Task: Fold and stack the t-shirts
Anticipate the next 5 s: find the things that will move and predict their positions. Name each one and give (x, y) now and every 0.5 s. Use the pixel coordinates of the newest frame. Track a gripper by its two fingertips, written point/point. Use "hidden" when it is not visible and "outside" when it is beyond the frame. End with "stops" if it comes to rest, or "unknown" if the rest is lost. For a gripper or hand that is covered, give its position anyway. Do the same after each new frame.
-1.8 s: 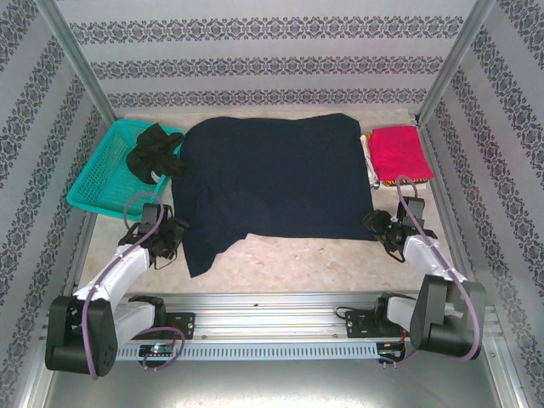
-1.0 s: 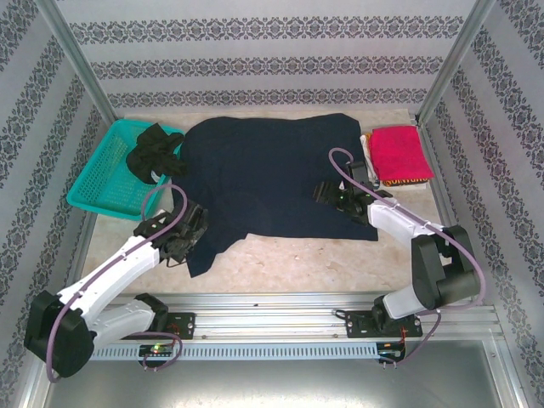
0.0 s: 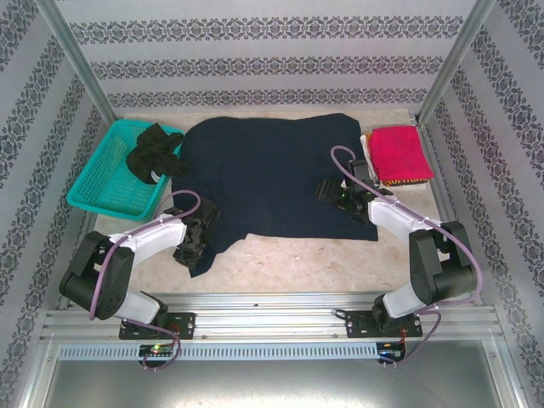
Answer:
navy t-shirt: (270, 182) (270, 182) (270, 182) (270, 183) (271, 186) (275, 182) (275, 177) (275, 171) (275, 169) stops
left gripper: (190, 266)/(199, 260) (191, 265)/(196, 263) (191, 266)/(196, 265) (189, 267)/(193, 267) (187, 266)/(191, 266) (183, 238)/(188, 237) (192, 207)/(196, 205) (204, 177)/(207, 175) (207, 167)/(210, 165) (203, 164)/(207, 162) (198, 162)/(202, 161)
right gripper: (323, 181)/(318, 197) (353, 193)/(346, 207) (364, 224)/(364, 232) (365, 231)/(367, 235) (367, 233)/(369, 237) (372, 228)/(374, 232) (371, 210)/(373, 213) (369, 188)/(371, 191) (367, 181)/(368, 184) (364, 174)/(366, 177) (361, 167)/(363, 171)

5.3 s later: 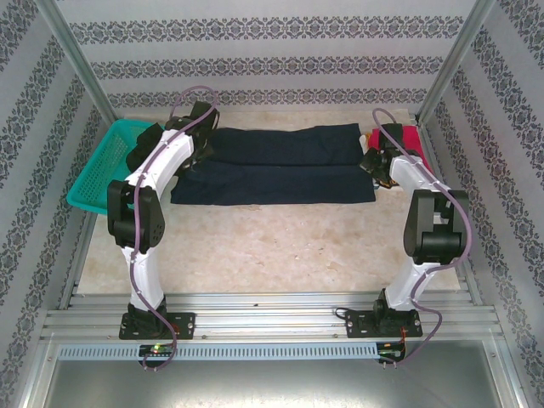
navy t-shirt: (274, 166) (274, 166) (274, 166) (274, 166) (274, 166) (274, 166) (274, 166) (275, 179) (279, 199) (280, 202) (278, 210)
left gripper: (196, 161)/(199, 160) (199, 159)/(202, 157) (201, 156)/(205, 154) (199, 156)/(202, 154) (199, 156)/(202, 154) (209, 150)/(207, 159) (212, 171)/(207, 184) (209, 204)/(204, 215) (219, 222)/(214, 233) (231, 195)/(222, 208) (229, 192)/(219, 205)
right gripper: (360, 163)/(361, 167) (358, 164)/(360, 167) (360, 171)/(361, 174) (359, 170)/(361, 173) (358, 168)/(359, 171) (347, 158)/(346, 168) (333, 165)/(333, 179) (333, 186)/(334, 199) (339, 203)/(339, 216) (324, 171)/(320, 185) (322, 178)/(318, 192)

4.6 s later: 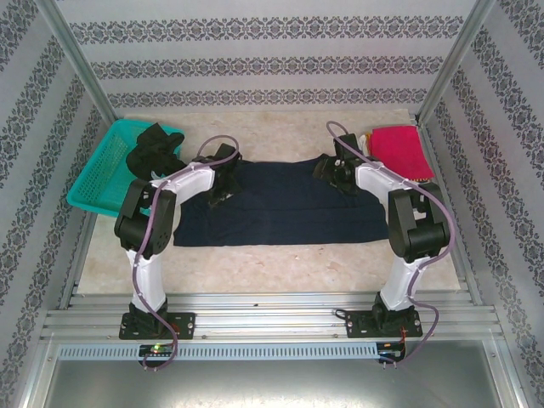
navy t-shirt: (280, 202) (277, 212) (276, 214) (276, 213) (276, 212) (275, 209) (275, 208) stops
left gripper: (233, 188)/(224, 201) (228, 194)/(218, 206) (218, 179)/(220, 178) (214, 168)/(221, 163) (214, 163)/(219, 160) (210, 161)/(215, 160) (213, 167)/(221, 162) (221, 158)/(230, 152) (228, 159)/(237, 153) (229, 156)/(237, 151) (226, 152)/(234, 148)
right gripper: (320, 162)/(315, 177) (322, 181)/(319, 195) (312, 173)/(308, 186) (307, 167)/(303, 181) (308, 167)/(303, 181) (309, 167)/(303, 182) (308, 168)/(303, 182) (306, 169)/(301, 184) (303, 171)/(298, 185) stops

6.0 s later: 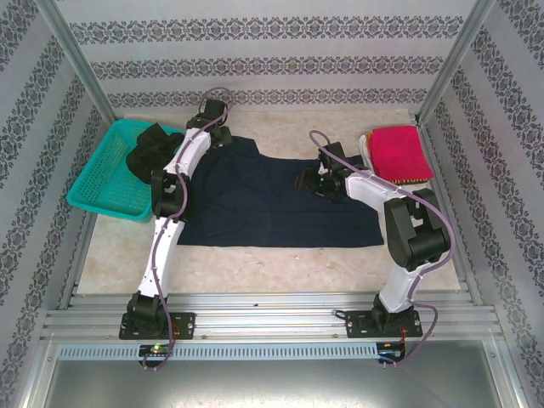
right gripper: (301, 173)/(297, 187) (302, 173)/(298, 188) (301, 173)/(297, 188) (291, 179)/(287, 194) (235, 196)/(237, 211) (241, 207)/(242, 222) (242, 208)/(244, 223) (241, 208)/(243, 224) (245, 205)/(247, 221) (297, 171)/(301, 184) (338, 148)/(344, 158)

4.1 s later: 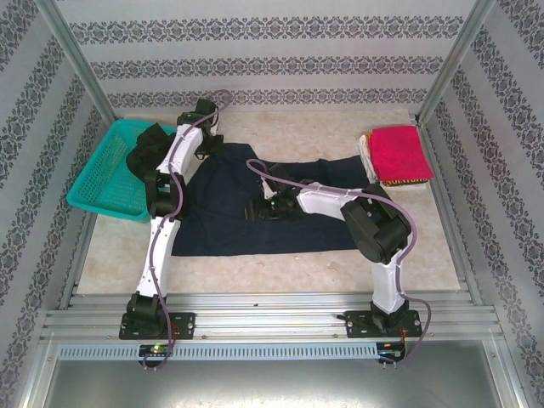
navy t-shirt: (274, 206) (274, 206) (274, 206) (274, 205) (274, 205) (274, 204) (274, 203) (275, 203) (276, 210) (276, 217) (276, 221)
left gripper: (217, 148)/(222, 145) (218, 146)/(222, 144) (219, 146)/(223, 143) (219, 145)/(223, 142) (219, 142)/(223, 139) (219, 139)/(223, 136) (216, 139)/(220, 137) (209, 147)/(213, 144) (202, 162)/(206, 159) (195, 177)/(198, 174) (190, 190)/(193, 188)
right gripper: (246, 205)/(247, 220) (310, 163)/(315, 175) (340, 150)/(345, 158) (344, 153)/(348, 158) (344, 153)/(348, 158) (345, 154)/(348, 157) (347, 154)/(350, 157) (351, 156)/(353, 160) (359, 174)/(361, 178) (367, 191)/(369, 195) (370, 198)/(372, 202)

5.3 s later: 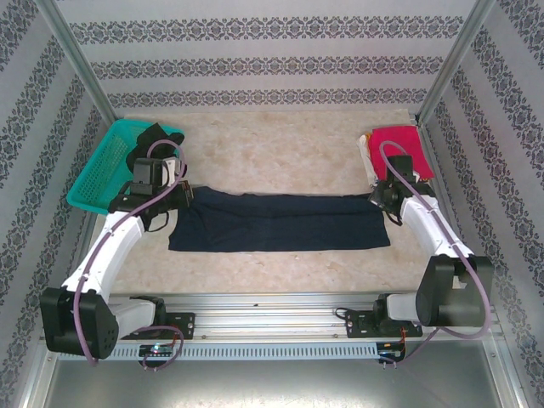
left gripper: (188, 198)/(191, 196) (184, 219)/(188, 217) (182, 227)/(186, 225) (183, 222)/(186, 219) (179, 209)/(182, 207) (179, 225)/(182, 222) (179, 234)/(183, 231) (181, 235)/(185, 232) (181, 236)/(186, 231) (198, 226)/(196, 210) (201, 227)/(207, 213)
right gripper: (370, 198)/(372, 202) (367, 201)/(370, 205) (364, 209)/(367, 213) (364, 210)/(366, 214) (364, 207)/(366, 210) (363, 208)/(366, 212) (362, 212)/(364, 216) (361, 215)/(364, 219) (360, 225)/(363, 231) (330, 190)/(327, 207) (274, 200)/(275, 216)

